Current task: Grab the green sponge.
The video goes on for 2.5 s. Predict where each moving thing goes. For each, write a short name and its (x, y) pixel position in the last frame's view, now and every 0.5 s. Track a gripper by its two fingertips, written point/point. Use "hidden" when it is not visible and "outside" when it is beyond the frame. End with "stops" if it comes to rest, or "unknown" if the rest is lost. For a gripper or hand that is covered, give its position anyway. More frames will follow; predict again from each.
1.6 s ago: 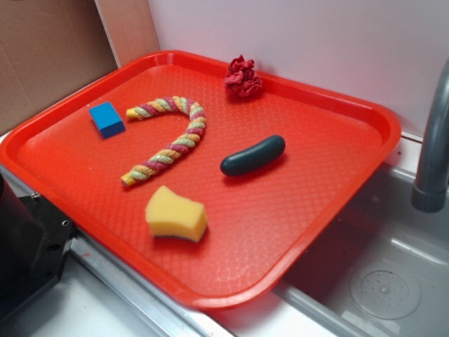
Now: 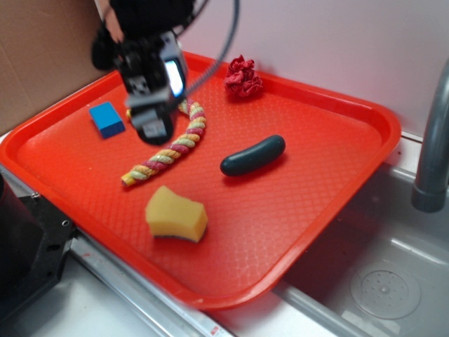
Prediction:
yellow sponge with green pad: (176, 215) (176, 215) (176, 215) (170, 205) (145, 165) (119, 125)
robot's right gripper: (182, 98)/(174, 133) (209, 161)/(195, 204) (203, 207)/(188, 258) (206, 218)/(200, 255) (197, 213)/(195, 234) (153, 132)/(163, 143)

